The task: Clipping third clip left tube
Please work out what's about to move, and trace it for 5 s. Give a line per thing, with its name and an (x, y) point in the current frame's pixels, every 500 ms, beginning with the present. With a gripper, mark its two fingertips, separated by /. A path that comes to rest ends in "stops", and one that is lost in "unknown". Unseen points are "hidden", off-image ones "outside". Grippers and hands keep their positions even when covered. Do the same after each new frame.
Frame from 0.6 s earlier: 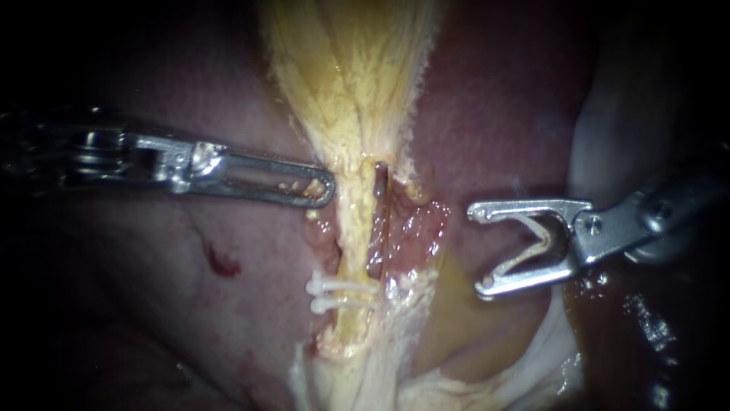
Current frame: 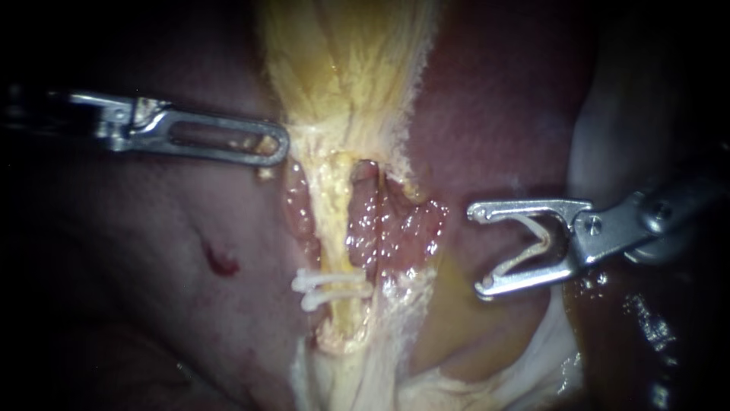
white plastic clip: (519, 245) (469, 245) (419, 244) (394, 243) (385, 242) (352, 246) (317, 256) (303, 243) (310, 244) (317, 246) (320, 241)
right gripper: (469, 211)/(477, 292) (424, 212)/(427, 288) (379, 213)/(377, 284) (355, 215)/(354, 280) (346, 217)/(348, 277) (315, 219)/(314, 284) (272, 232)/(281, 294) (256, 221)/(269, 278) (262, 223)/(277, 279) (269, 223)/(282, 282) (272, 221)/(284, 275)

